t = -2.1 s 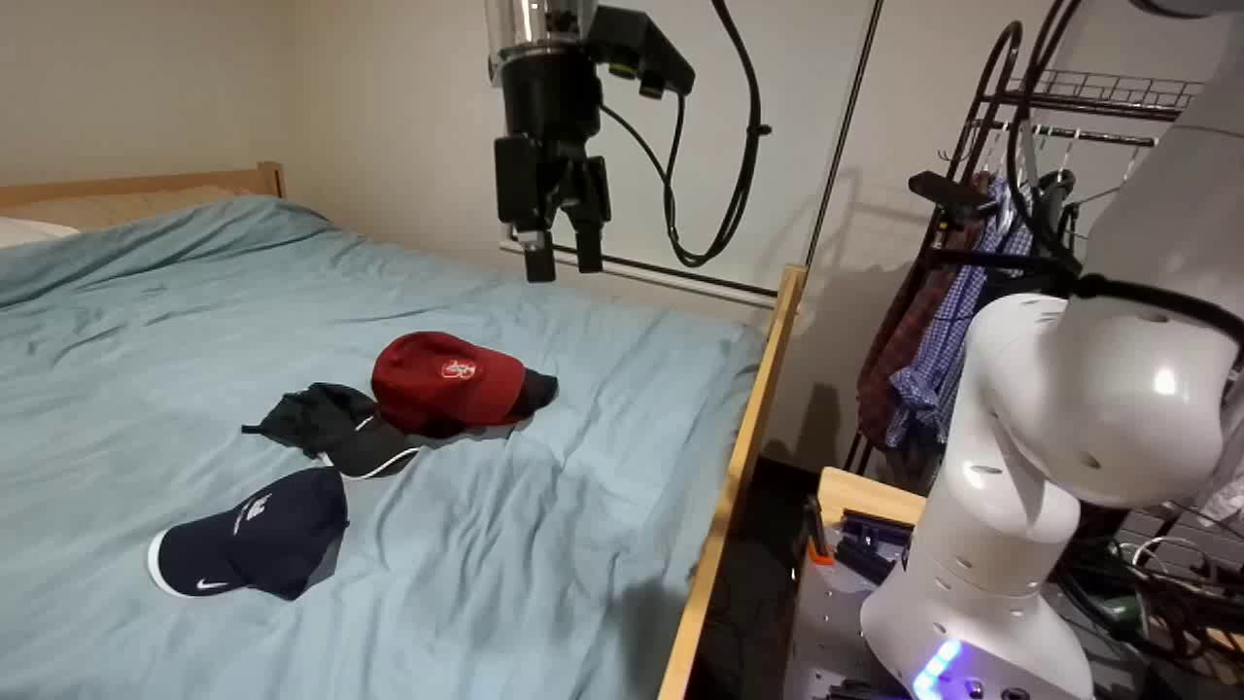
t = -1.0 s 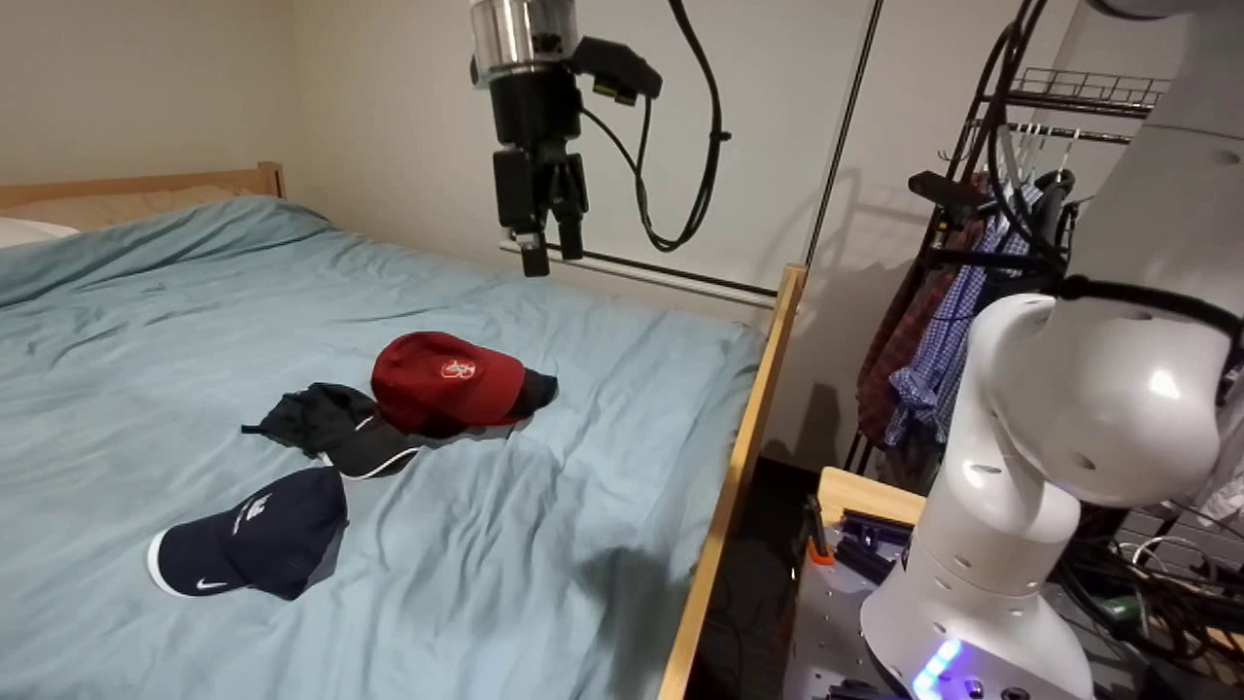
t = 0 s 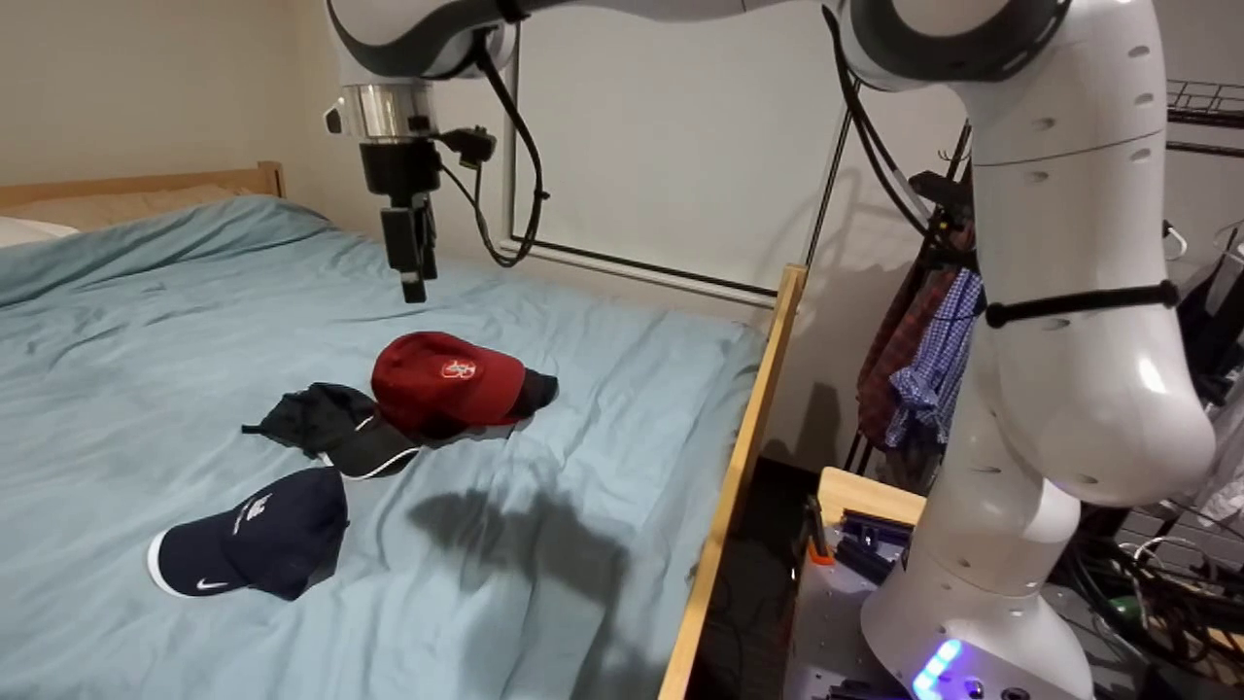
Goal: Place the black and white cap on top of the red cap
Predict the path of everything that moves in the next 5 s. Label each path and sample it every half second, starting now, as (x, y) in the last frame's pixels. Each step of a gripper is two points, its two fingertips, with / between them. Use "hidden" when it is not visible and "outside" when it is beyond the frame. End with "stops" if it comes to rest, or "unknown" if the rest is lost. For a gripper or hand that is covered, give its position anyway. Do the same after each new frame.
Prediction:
gripper: (430, 279)/(418, 301) (398, 348)/(398, 378) (403, 393)/(407, 424) (387, 419)/(403, 448) (393, 427)/(410, 456) (398, 431)/(415, 461) (397, 429)/(414, 459) (401, 433)/(420, 463) (389, 415)/(412, 447) (373, 419)/(390, 457) (361, 419)/(372, 460)

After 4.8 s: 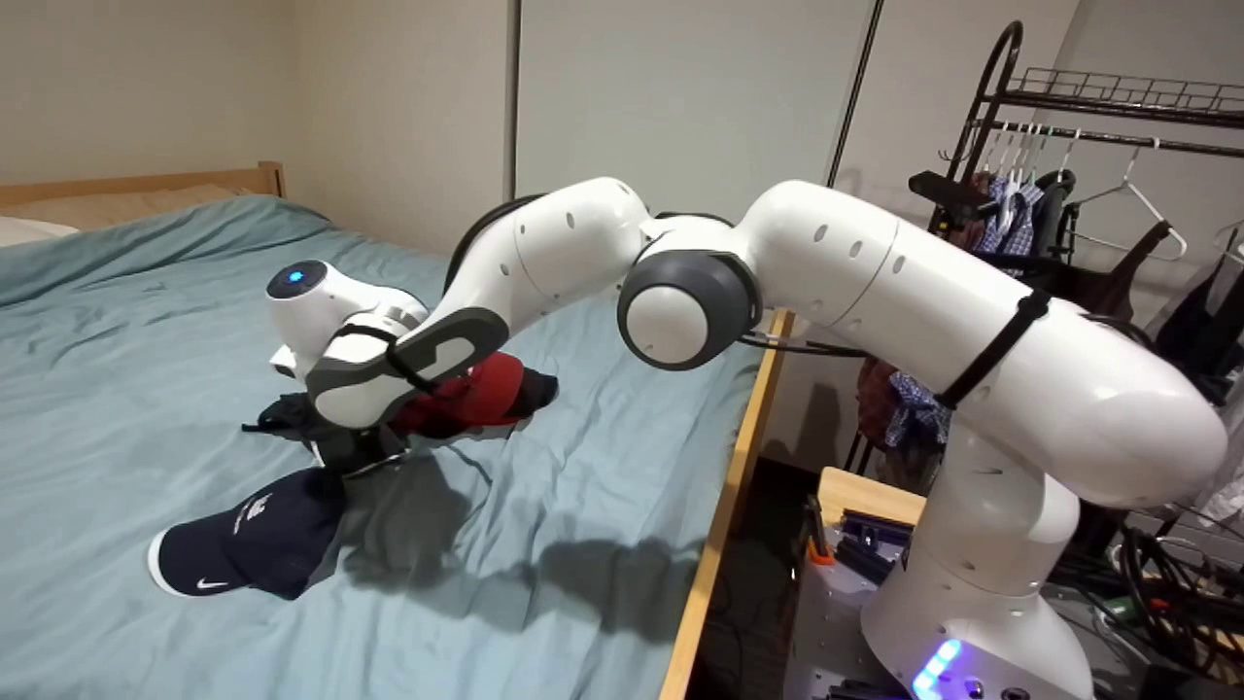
black cap with white trim: (330, 428) (330, 428) (330, 428) (330, 428) (330, 428) (329, 428) (322, 423) (318, 419) (310, 413) stops
gripper: (369, 415)/(381, 456) (352, 427)/(363, 469) (359, 434)/(368, 477) (370, 431)/(380, 473) (384, 432)/(394, 474) (400, 419)/(414, 460) (369, 410)/(383, 452) (361, 424)/(367, 448) (352, 419)/(354, 425) (337, 366)/(338, 369) (367, 286)/(368, 289)

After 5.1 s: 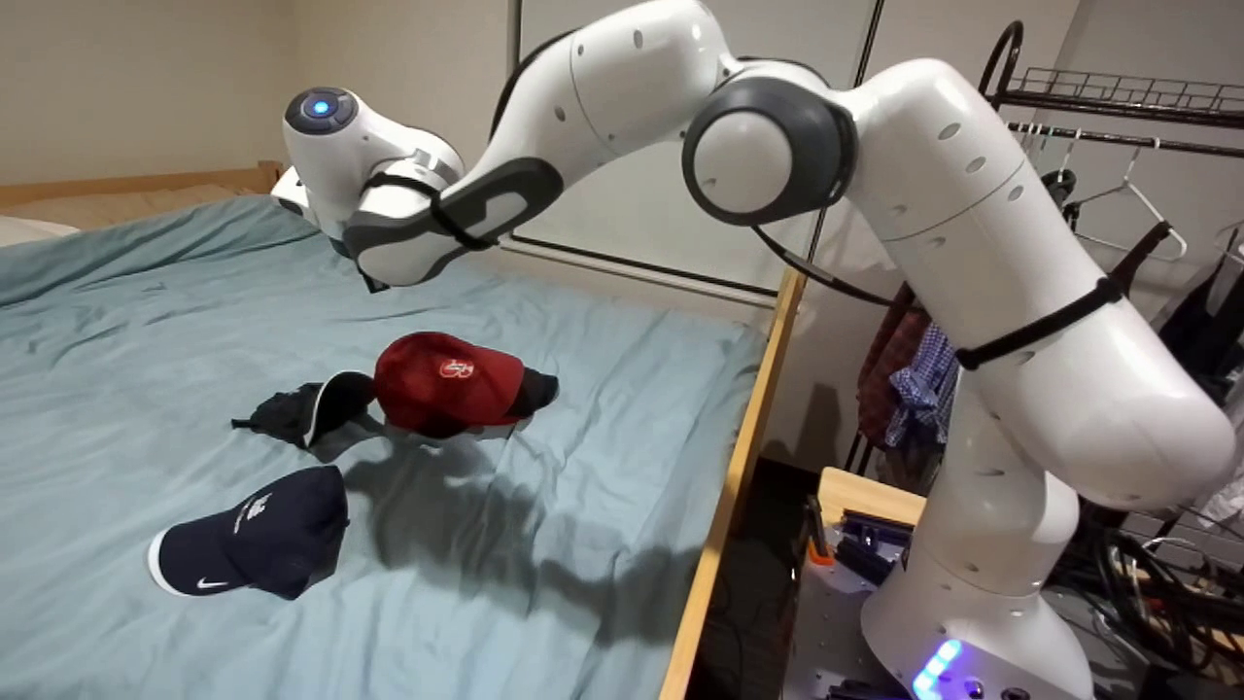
black cap with white trim: (311, 408) (311, 408) (311, 408) (311, 408) (311, 408) (311, 409) (321, 400) (353, 368) (367, 348) (384, 337) (385, 291)
gripper: (375, 282)/(376, 284) (375, 326)/(385, 347) (355, 363)/(386, 397) (334, 356)/(373, 390) (317, 364)/(357, 397) (323, 382)/(344, 399) (332, 383)/(335, 385) (360, 330)/(362, 333) (366, 298)/(368, 300) (386, 285)/(387, 288) (389, 235)/(391, 238)

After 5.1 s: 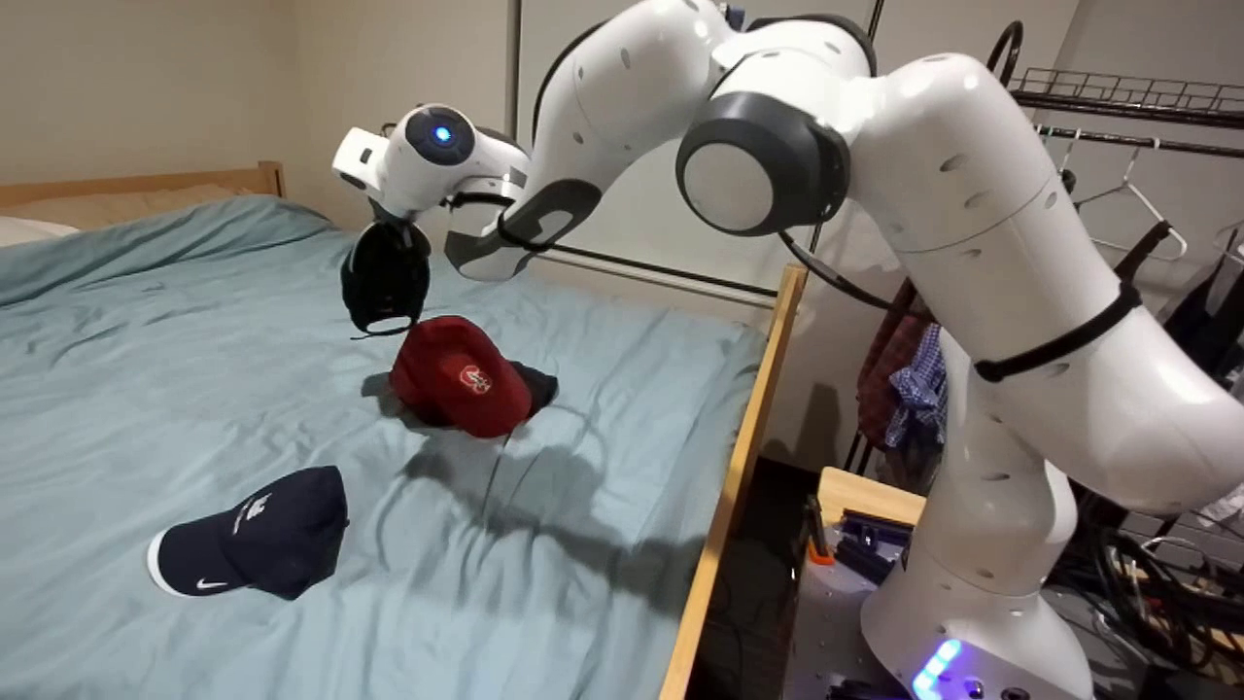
black cap with white trim: (385, 278) (427, 324) (503, 364) (499, 341) (482, 309) (424, 263) (412, 294) (427, 327) (455, 346) stops
gripper: (380, 224)/(381, 227) (423, 287)/(424, 290) (499, 340)/(500, 343) (516, 327)/(518, 329) (466, 275)/(468, 277) (386, 191)/(389, 194) (397, 261)/(400, 263) (423, 310)/(426, 311) (469, 321)/(477, 324) (492, 332)/(520, 339) (491, 326)/(529, 333)

